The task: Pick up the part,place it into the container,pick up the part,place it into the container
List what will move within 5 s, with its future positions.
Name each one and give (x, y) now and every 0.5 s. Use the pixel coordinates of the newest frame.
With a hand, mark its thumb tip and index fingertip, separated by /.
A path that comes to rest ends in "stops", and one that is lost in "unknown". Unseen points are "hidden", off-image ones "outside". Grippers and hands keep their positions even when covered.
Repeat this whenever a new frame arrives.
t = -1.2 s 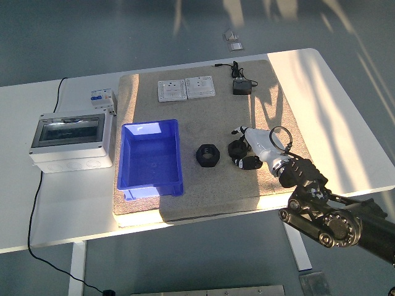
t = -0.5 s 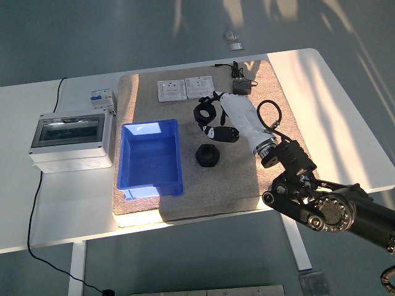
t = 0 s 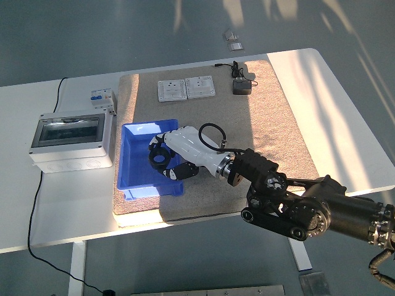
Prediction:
smaller black hex nut: (160, 158) (154, 178) (157, 182) stops
larger black hex nut: hidden hidden (208, 155) (208, 155) (208, 155) (206, 145) (186, 135) (158, 150) (157, 162) (159, 162) (164, 162)
white and black five-fingered robot hand: (158, 170)/(150, 149) (165, 168)/(151, 146) (201, 139)/(193, 123) (201, 166)/(200, 133) (204, 167)/(201, 137) (204, 156)/(200, 132) (183, 147)/(179, 127) (157, 164)/(150, 141) (155, 176)/(147, 154) (159, 175)/(147, 151) (169, 162)/(156, 131)

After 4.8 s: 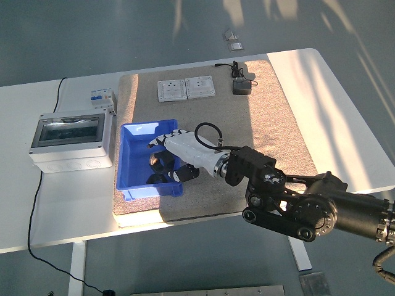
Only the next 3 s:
white and black five-fingered robot hand: (164, 174)/(149, 146) (175, 144)/(168, 107) (273, 107)/(290, 81) (328, 104)/(333, 96) (344, 93)/(349, 87) (328, 88)/(333, 79) (319, 94)/(325, 83)

